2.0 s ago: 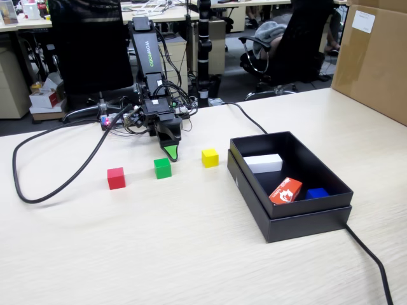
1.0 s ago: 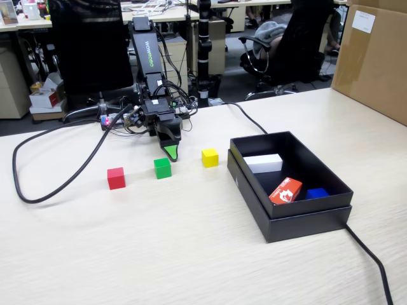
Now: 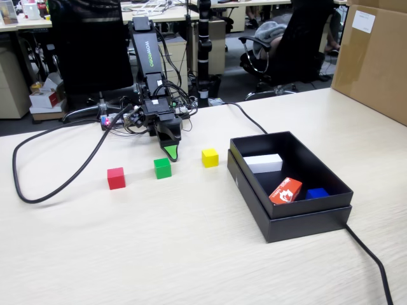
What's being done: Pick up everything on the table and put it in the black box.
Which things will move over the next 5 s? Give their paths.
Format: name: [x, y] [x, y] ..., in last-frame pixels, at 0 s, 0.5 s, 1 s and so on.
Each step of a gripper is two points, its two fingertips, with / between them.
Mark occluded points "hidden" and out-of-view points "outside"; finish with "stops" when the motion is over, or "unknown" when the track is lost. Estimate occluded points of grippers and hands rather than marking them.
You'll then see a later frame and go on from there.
robot gripper: [174, 160]/[177, 142] [174, 160]/[177, 142] [174, 160]/[177, 142] [171, 145]/[175, 133] [168, 130]/[172, 123] [165, 116]/[170, 114] [143, 116]/[142, 117] [121, 135]/[117, 142] [114, 161]/[109, 171] [115, 169]/[111, 180] [116, 176]/[112, 190]

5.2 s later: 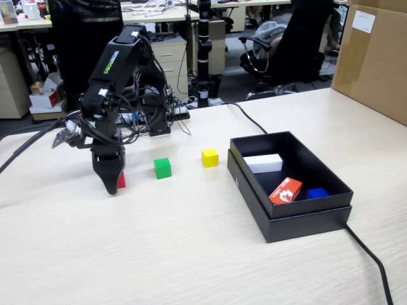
red cube: [116, 179] [116, 179] [125, 164] [177, 128] [251, 120] [273, 150] [267, 170] [267, 177] stops
robot gripper: [116, 179]/[113, 194] [115, 180]/[111, 193] [122, 167]/[119, 176] [170, 134]/[174, 136] [241, 129]/[253, 129] [263, 155]/[277, 160] [257, 167]/[271, 173] [251, 144]/[273, 143] [210, 122]/[229, 114] [174, 140]/[185, 148] [162, 148]/[168, 158]

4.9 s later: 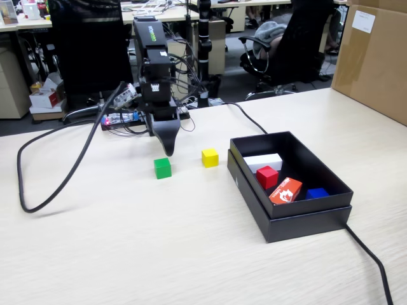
green cube: [163, 168] [163, 168] [163, 168] [163, 168] [175, 160] [238, 119] [262, 139] [257, 156] [255, 163] [254, 169] [254, 172]
robot gripper: [162, 146]/[169, 155] [160, 159]/[164, 171] [161, 165]/[164, 178] [160, 169]/[162, 181] [171, 163]/[174, 169] [228, 127]/[241, 126] [253, 143]/[267, 146] [250, 156]/[263, 162] [228, 151]/[241, 156] [203, 142]/[216, 147] [192, 139]/[206, 146]

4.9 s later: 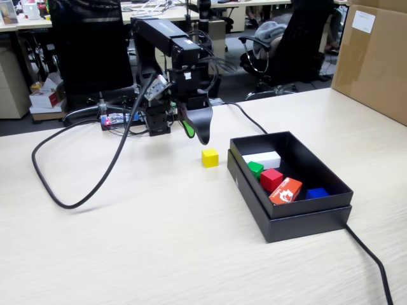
yellow cube: [210, 158] [210, 158] [210, 158] [210, 158] [210, 158] [209, 158] [218, 116] [261, 112] [268, 141] [277, 162] [289, 170]
robot gripper: [191, 137]/[205, 144] [198, 147]/[212, 156] [201, 152]/[214, 161] [199, 158]/[213, 169] [201, 158]/[213, 168] [202, 158]/[211, 166] [209, 123]/[219, 125] [252, 122]/[266, 121] [259, 146]/[273, 150] [261, 154]/[278, 158] [254, 137]/[280, 136]

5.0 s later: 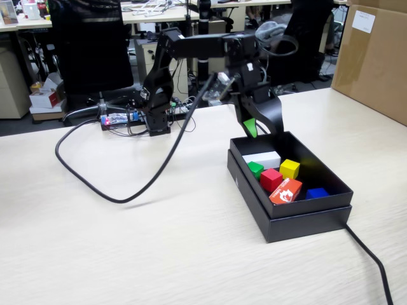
robot gripper: [254, 137]/[280, 136] [193, 133]/[210, 128] [172, 149]/[181, 142] [170, 159]/[175, 146] [170, 160]/[174, 142] stops

